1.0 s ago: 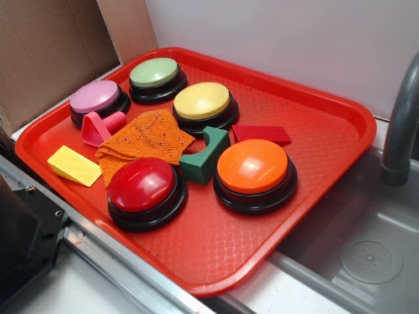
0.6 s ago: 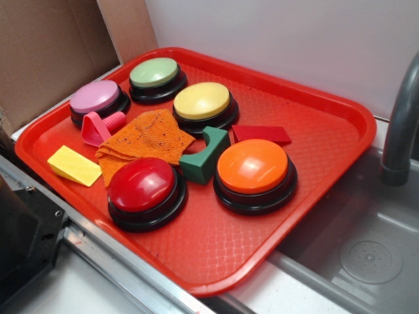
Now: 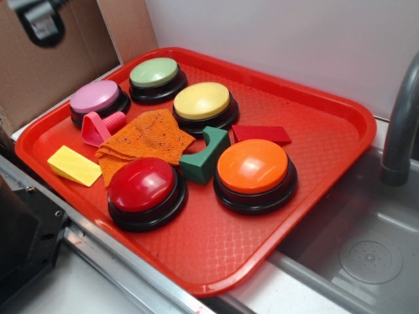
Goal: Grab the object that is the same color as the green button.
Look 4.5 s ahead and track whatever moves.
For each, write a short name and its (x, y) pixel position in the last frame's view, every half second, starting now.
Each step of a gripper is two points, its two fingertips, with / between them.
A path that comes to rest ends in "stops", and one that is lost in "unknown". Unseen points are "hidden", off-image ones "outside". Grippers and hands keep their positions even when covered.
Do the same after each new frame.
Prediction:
green arch block: (206, 155) (206, 155) (206, 155) (206, 155) (207, 155) (211, 155) (213, 155) (210, 151) (193, 113) (168, 35)
red wedge block: (261, 135) (261, 135) (261, 135) (261, 135) (262, 135) (267, 134) stops
robot's right gripper: (55, 18)/(64, 42) (142, 70)/(130, 108) (183, 114)/(168, 155) (205, 138)/(194, 181) (213, 154)/(203, 196) (214, 164)/(206, 206) (214, 169)/(210, 204) (213, 169)/(212, 193) (194, 132)/(197, 153) (172, 53)/(183, 71)

